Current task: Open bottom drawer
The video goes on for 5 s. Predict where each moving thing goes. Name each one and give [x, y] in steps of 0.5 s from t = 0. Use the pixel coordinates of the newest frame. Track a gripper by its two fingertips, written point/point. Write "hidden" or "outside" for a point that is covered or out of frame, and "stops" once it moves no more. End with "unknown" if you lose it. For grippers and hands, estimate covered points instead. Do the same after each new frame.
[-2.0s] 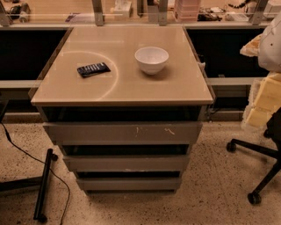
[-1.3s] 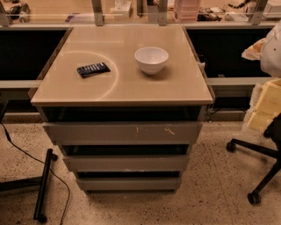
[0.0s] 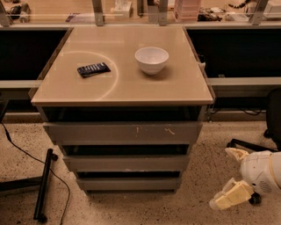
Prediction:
robot gripper: [226, 150]/[212, 206] [225, 154]/[211, 210] [217, 161]/[205, 212] [208, 168]/[198, 214] [204, 171]/[195, 214] [198, 174]/[190, 215] [187, 178]/[180, 216] [181, 181]/[175, 218] [178, 182]/[173, 218] [177, 180]/[171, 216] [174, 175]/[168, 211]

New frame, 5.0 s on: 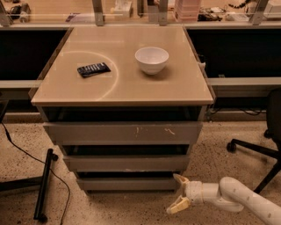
robot gripper: [174, 175]/[168, 211] [173, 179]/[167, 215] [169, 183]/[164, 218] [165, 180]/[159, 215] [162, 173]/[155, 206] [164, 176]/[157, 208] [164, 178]/[157, 209] [165, 173]/[157, 203] [164, 171]/[156, 200] stops

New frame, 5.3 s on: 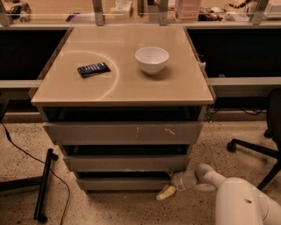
grey drawer: [129, 182] [129, 183] [129, 184] [129, 185] [129, 188] [129, 189] stops
robot gripper: [166, 171]/[158, 198] [164, 172]/[158, 200] [163, 174]/[160, 203] [164, 180]/[168, 210] [169, 191]/[184, 221] [171, 187]/[183, 219] [170, 185]/[181, 218] [169, 185]/[179, 216] [167, 184]/[176, 215] [165, 184]/[174, 216] [164, 188]/[176, 220]

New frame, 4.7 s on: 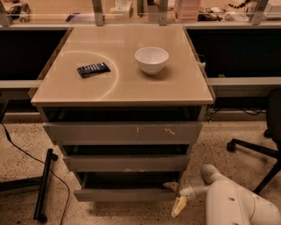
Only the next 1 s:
grey drawer: [129, 189] [129, 193] [128, 200]
robot gripper: [164, 185]/[173, 216] [165, 191]/[178, 221] [166, 200]/[183, 223]

